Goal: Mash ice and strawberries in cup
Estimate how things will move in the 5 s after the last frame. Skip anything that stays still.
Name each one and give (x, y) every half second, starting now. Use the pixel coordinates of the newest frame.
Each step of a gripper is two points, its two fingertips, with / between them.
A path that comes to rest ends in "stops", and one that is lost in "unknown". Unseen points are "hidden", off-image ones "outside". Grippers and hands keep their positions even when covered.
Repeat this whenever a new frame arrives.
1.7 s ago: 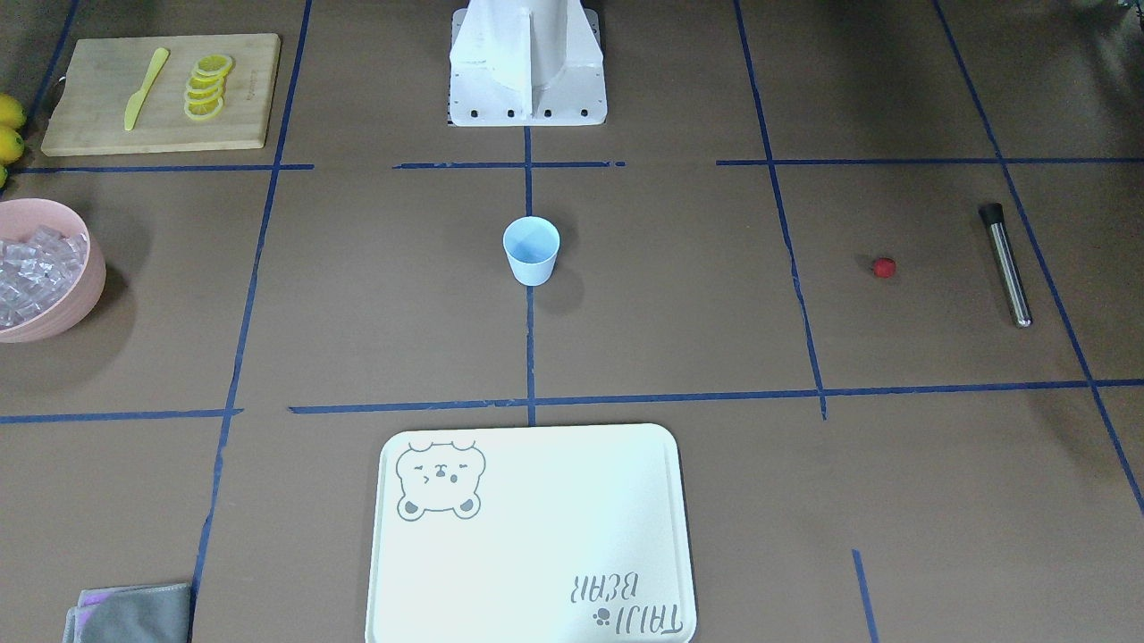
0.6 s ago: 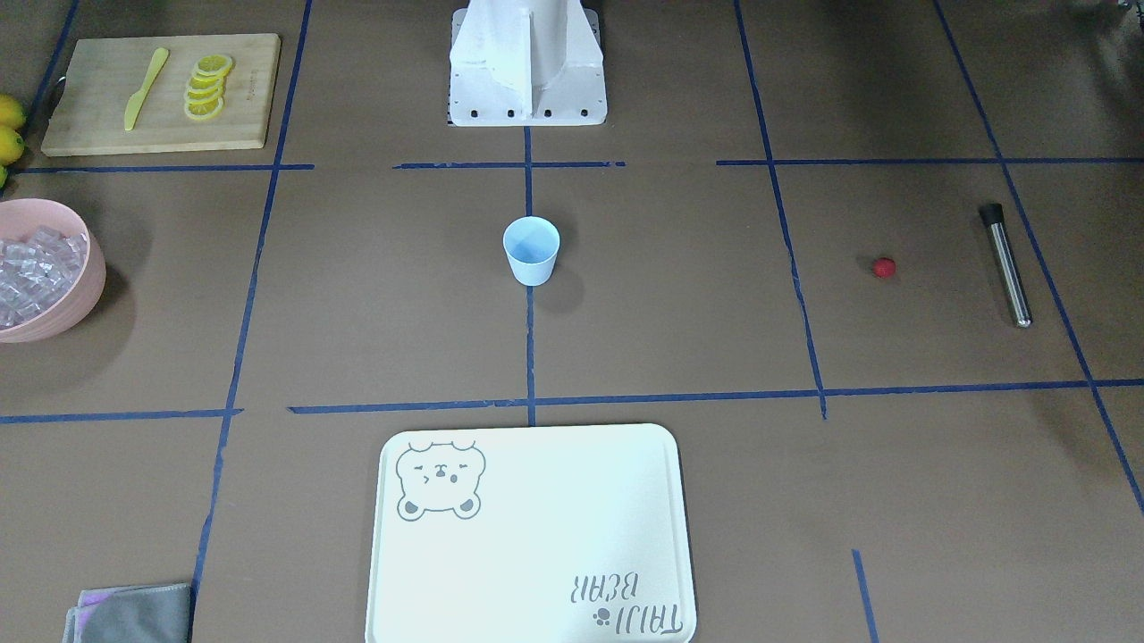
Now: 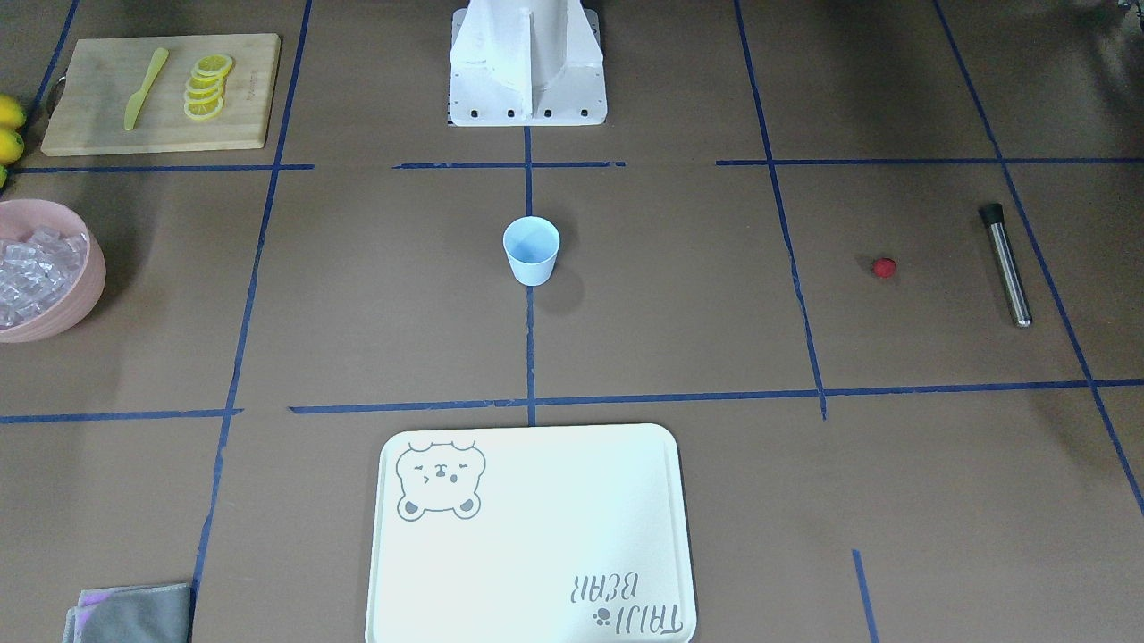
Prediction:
clear ice cube: (32, 271) (32, 271) (32, 271) (32, 271) (31, 269) (30, 264) (29, 260) (111, 246) (205, 232) (308, 223) (417, 217)
robot's right gripper: outside (61, 259)/outside (68, 263)/(7, 279) (62, 266)/(9, 280) (59, 267)/(14, 278) (46, 271)/(29, 275) (43, 261)/(25, 266) (65, 245)/(45, 251) (183, 239)/(164, 245) (347, 211)/(330, 215) (453, 205)/(436, 207)

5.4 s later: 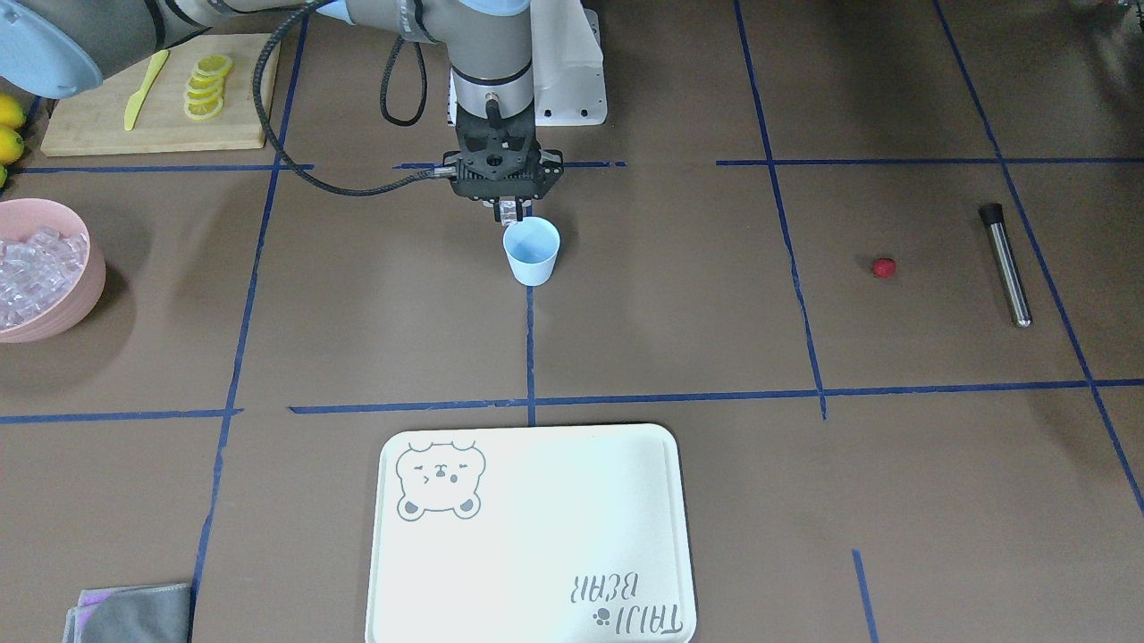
robot's right gripper: (517, 217)/(501, 217) (535, 236)/(520, 236) (540, 234)/(516, 234) (561, 226)/(498, 228) (542, 230)/(480, 233) (403, 236)/(335, 248) (247, 253)/(174, 271) (102, 245)/(27, 266) (39, 247)/outside (35, 279)/outside (36, 289)/outside

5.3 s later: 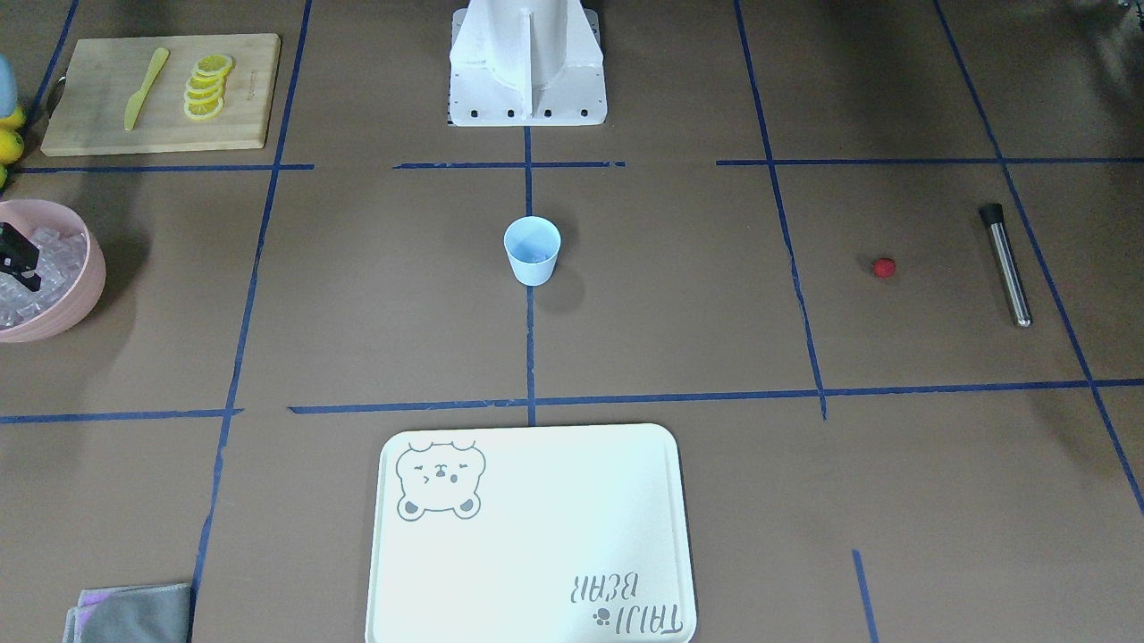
clear ice cube: (7, 288) (7, 288) (8, 279) (9, 252) (99, 230) (235, 211) (416, 201) (468, 210) (503, 221) (534, 230) hidden
robot's right gripper: (36, 288)/outside (28, 287)/outside (18, 279)/outside (17, 250)/outside (47, 228)/(17, 231) (241, 209)/(214, 212) (434, 199)/(411, 200) (531, 201)/(508, 200) (545, 221)/(524, 219) (545, 230)/(523, 228) (565, 225)/(505, 221)

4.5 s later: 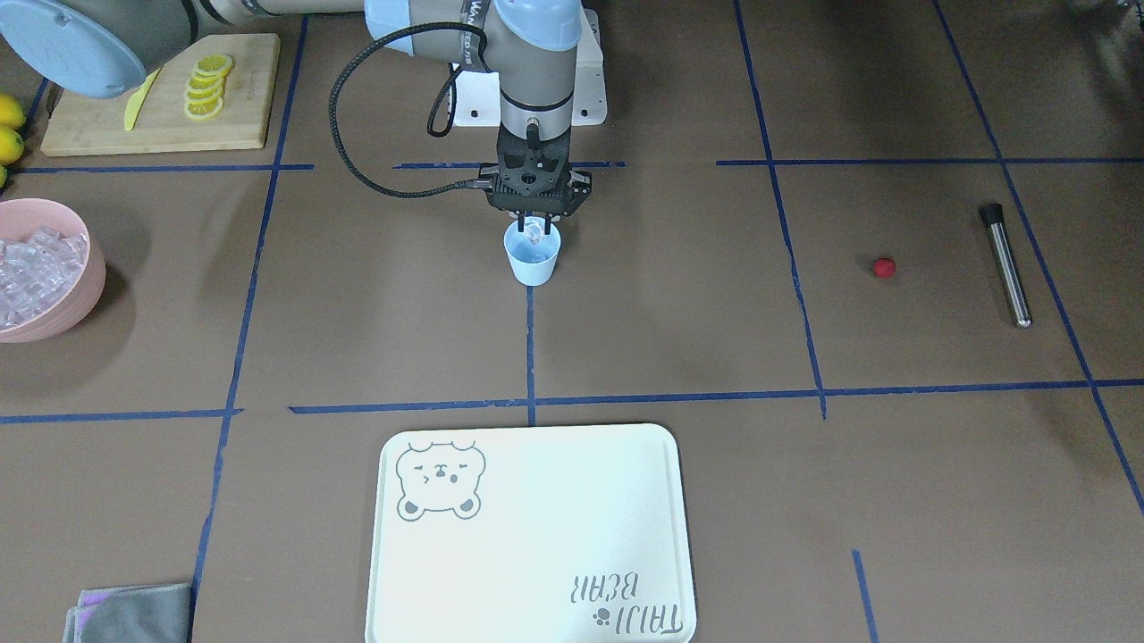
robot's right gripper: (545, 230)/(524, 228) (563, 226)/(507, 222) (544, 234)/(477, 231) (393, 251)/(319, 258) (201, 256)/(120, 273) (83, 239)/(2, 260) (53, 243)/outside (49, 246)/outside (45, 250)/outside (34, 259)/(9, 267) (22, 254)/(3, 259)

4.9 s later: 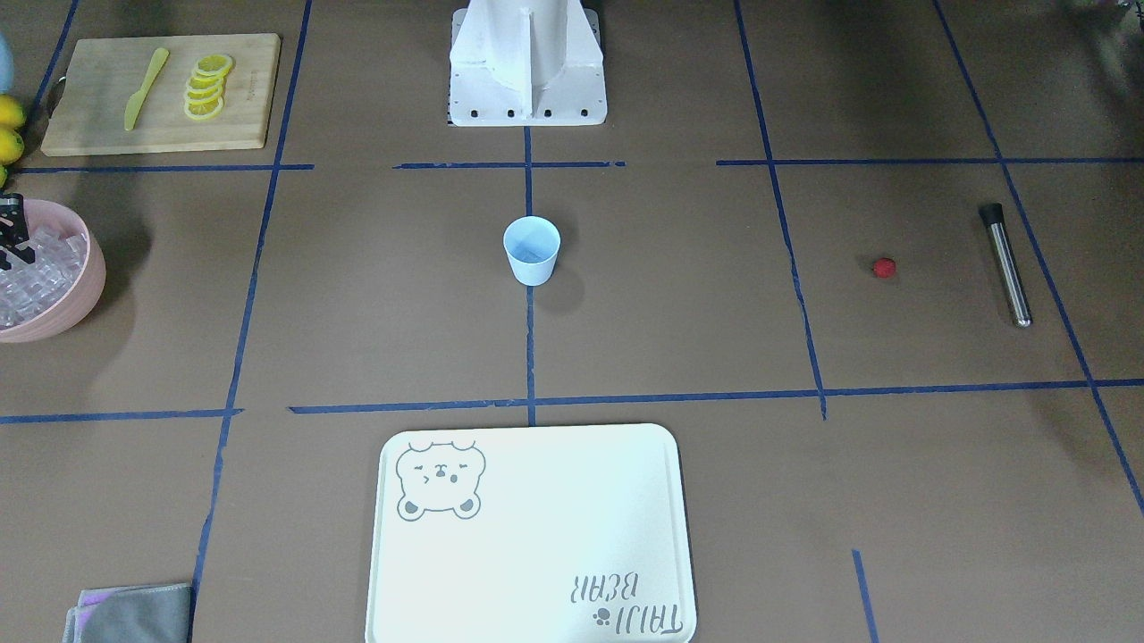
clear ice cube: (18, 263) (67, 248) (115, 234) (185, 222) (328, 214) (470, 207) (521, 224) (524, 242) (526, 252) stops
robot's right gripper: (29, 258)/(10, 263) outside (38, 224)/(16, 229) (203, 225)/(182, 230) (390, 214)/(370, 217) (517, 215)/(498, 215) (545, 224)/(528, 223) (545, 226)/(522, 225) (566, 220)/(501, 217) (519, 241)/(448, 239) (313, 267)/(232, 277)

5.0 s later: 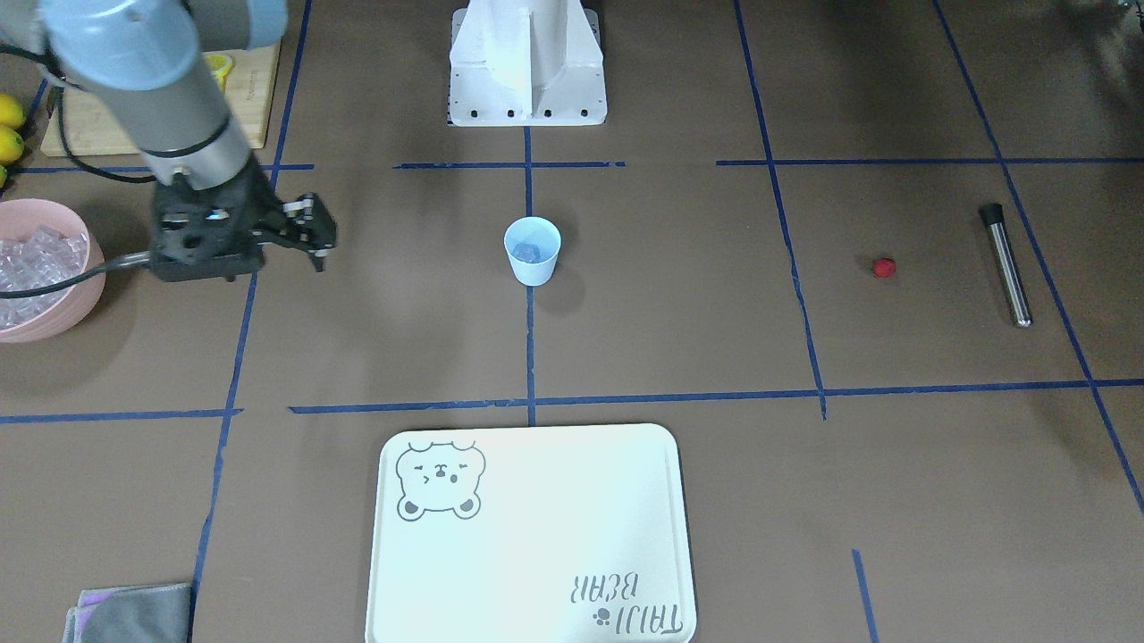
robot's left gripper: outside outside outside outside outside outside/(1090, 234) (1044, 264)/(986, 256) (947, 267)/(891, 262) (915, 268)/(861, 263) (909, 270)/(855, 265) (899, 272)/(859, 269)
robot's right gripper: (307, 267)/(226, 277) (44, 252)/outside outside outside stops

